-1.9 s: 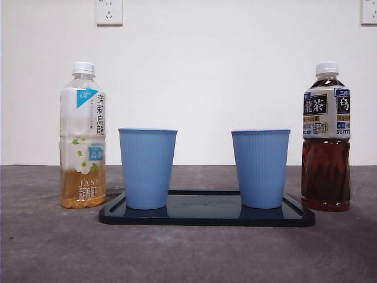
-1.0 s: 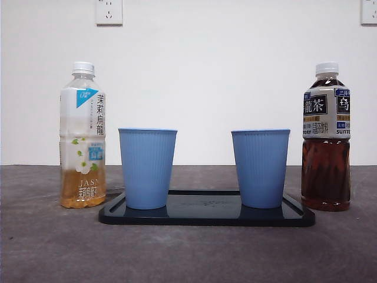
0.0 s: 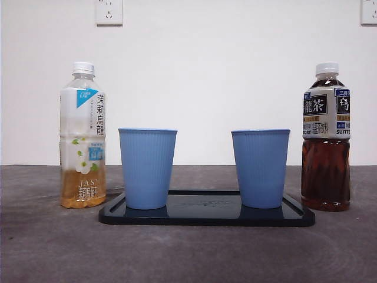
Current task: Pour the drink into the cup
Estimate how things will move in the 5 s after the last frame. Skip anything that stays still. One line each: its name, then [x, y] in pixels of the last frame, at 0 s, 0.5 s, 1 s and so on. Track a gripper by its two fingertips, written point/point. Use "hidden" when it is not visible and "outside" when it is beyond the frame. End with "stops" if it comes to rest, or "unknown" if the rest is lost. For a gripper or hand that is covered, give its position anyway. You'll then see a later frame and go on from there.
dark oolong tea bottle: [326, 138] [326, 138] [326, 138] [326, 138] [326, 138] [327, 138] [328, 138] [339, 122] [350, 89] [349, 72] [348, 85]
right gripper: outside outside [347, 107]/[376, 121] [329, 118]/[368, 131] [307, 135]/[351, 145] [301, 140]/[338, 148] [300, 140]/[329, 146] [316, 126]/[337, 131] [340, 106]/[355, 109] [356, 99]/[367, 98] [361, 108]/[371, 105]

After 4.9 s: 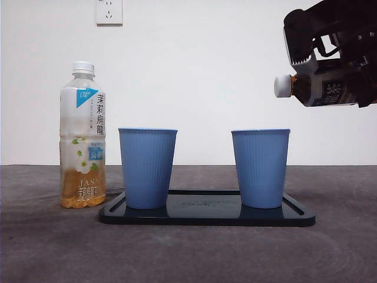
dark oolong tea bottle: [348, 84] [348, 89] [332, 70] [338, 85] [325, 119] [329, 134] [336, 138] stops
left gripper: outside outside outside outside outside outside outside outside [40, 44]/[7, 69] [76, 117]/[28, 134] [96, 139]/[52, 152]
right gripper: [361, 107]/[371, 104] [362, 112]/[372, 108] [326, 91]/[343, 95] [315, 96]/[338, 98] [300, 124]/[323, 125] [299, 142]/[328, 143] [307, 152]/[349, 152] [329, 136]/[373, 141] [348, 107]/[376, 118] outside outside

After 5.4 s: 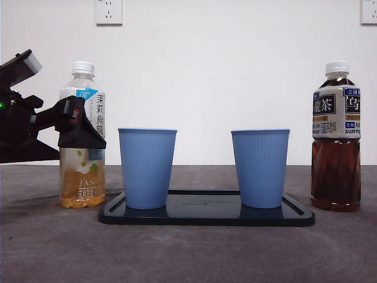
light jasmine tea bottle: [82, 137] [82, 137] [81, 136] [75, 130] [55, 78] [44, 63] [52, 74] [57, 77] [62, 76] [62, 43] [65, 64]
left gripper: [105, 146]/[66, 156] [105, 156]/[71, 164] [102, 150]/[78, 156] [95, 146]/[71, 150] [63, 101]/[44, 104] [30, 87]/[16, 90] [34, 95]/[23, 94] [41, 97]/[29, 94] [50, 97]/[37, 96] [71, 62]/[51, 65] [85, 83]/[61, 88]
right gripper: outside outside outside outside outside [361, 54]/[376, 72] [350, 53]/[376, 70] [343, 47]/[376, 66] [339, 44]/[376, 63] [340, 46]/[376, 64] [342, 48]/[376, 66]

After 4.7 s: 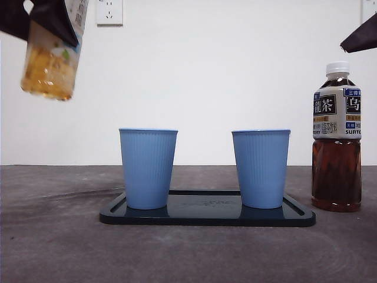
light jasmine tea bottle: [59, 28] [68, 80] [79, 119] [85, 136] stops
left gripper: [77, 45]/[53, 50] [89, 99]/[65, 105] [99, 135]/[76, 139] [103, 162]/[70, 165] [92, 163]/[45, 168] [62, 110]/[15, 122] [27, 59]/[0, 77] [9, 50]/[0, 69] outside outside outside
right gripper: [341, 47]/[376, 65] [343, 48]/[376, 67] [345, 51]/[376, 69] [345, 52]/[376, 70] [348, 55]/[376, 73] [348, 54]/[376, 72] [344, 47]/[376, 65] [353, 51]/[376, 69] [362, 57]/[376, 74] stops

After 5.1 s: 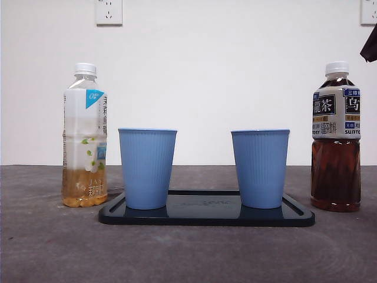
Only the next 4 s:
right gripper: [362, 57]/[376, 74] [362, 56]/[376, 74] [371, 27]/[376, 47] outside outside outside outside outside outside

